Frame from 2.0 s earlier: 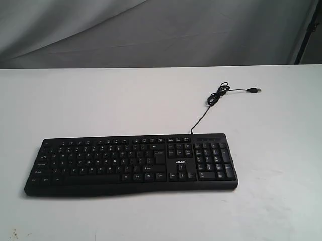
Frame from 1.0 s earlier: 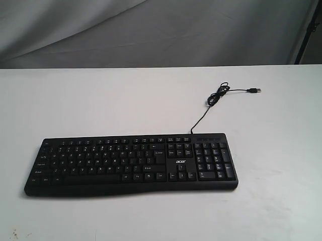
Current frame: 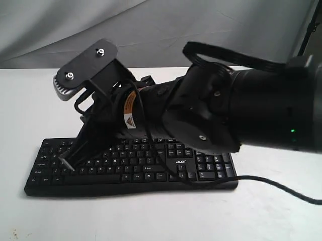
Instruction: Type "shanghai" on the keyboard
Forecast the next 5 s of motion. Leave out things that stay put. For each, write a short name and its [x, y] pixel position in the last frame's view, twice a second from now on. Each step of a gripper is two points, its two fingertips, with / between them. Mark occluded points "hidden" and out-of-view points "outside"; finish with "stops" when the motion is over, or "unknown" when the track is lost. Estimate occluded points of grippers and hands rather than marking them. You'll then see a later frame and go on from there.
robot's right gripper: [86, 117]/[86, 117] [63, 128]/[63, 128] [61, 146]/[61, 146] [57, 143]/[57, 143] [62, 154]/[62, 154] [60, 153]/[60, 153] [58, 156]/[58, 156] [59, 156]/[59, 156] [60, 160]/[60, 160] [64, 150]/[64, 150] [96, 154]/[96, 154]

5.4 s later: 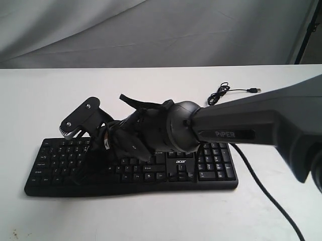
robot's right gripper: [94, 151]/[94, 151] [97, 157]/[97, 157] [97, 158]/[97, 158] [97, 158]/[97, 158] [66, 148]/[66, 148] [44, 149]/[44, 149] [46, 155]/[46, 155] [48, 157]/[48, 157] [50, 160]/[50, 160] stops

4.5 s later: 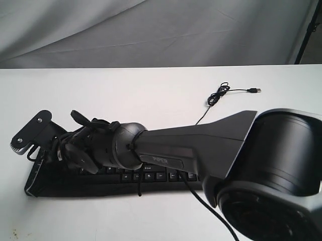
robot's right gripper: [50, 161]/[50, 161] [49, 160]/[49, 160] [87, 146]/[87, 146] [104, 156]/[104, 156] [94, 157]/[94, 157] [97, 164]/[97, 164] [98, 166]/[98, 166] [99, 166]/[99, 166] [85, 152]/[85, 152] [85, 158]/[85, 158] [85, 158]/[85, 158]

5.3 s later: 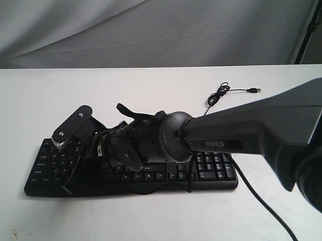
robot's right gripper: [85, 159]/[85, 159] [86, 162]/[86, 162] [86, 162]/[86, 162] [87, 150]/[87, 150] [94, 155]/[94, 155] [95, 159]/[95, 159] [95, 160]/[95, 160] [95, 159]/[95, 159] [53, 149]/[53, 149] [46, 156]/[46, 156] [49, 162]/[49, 162]

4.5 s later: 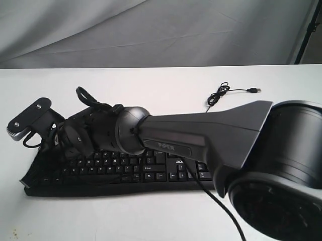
robot's right gripper: [46, 156]/[46, 156] [49, 162]/[49, 162] [50, 163]/[50, 163] [50, 154]/[50, 154] [113, 147]/[113, 147] [111, 147]/[111, 147] [109, 145]/[109, 145] [109, 146]/[109, 146] [111, 151]/[111, 151] [112, 152]/[112, 152] [109, 144]/[109, 144]

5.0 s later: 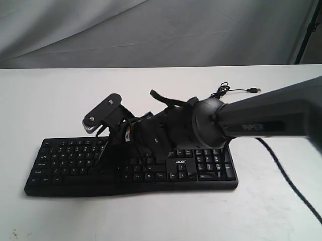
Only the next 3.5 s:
robot's right gripper: [109, 144]/[109, 144] [143, 134]/[143, 134] [146, 132]/[146, 132] [205, 109]/[205, 109] outside outside outside outside

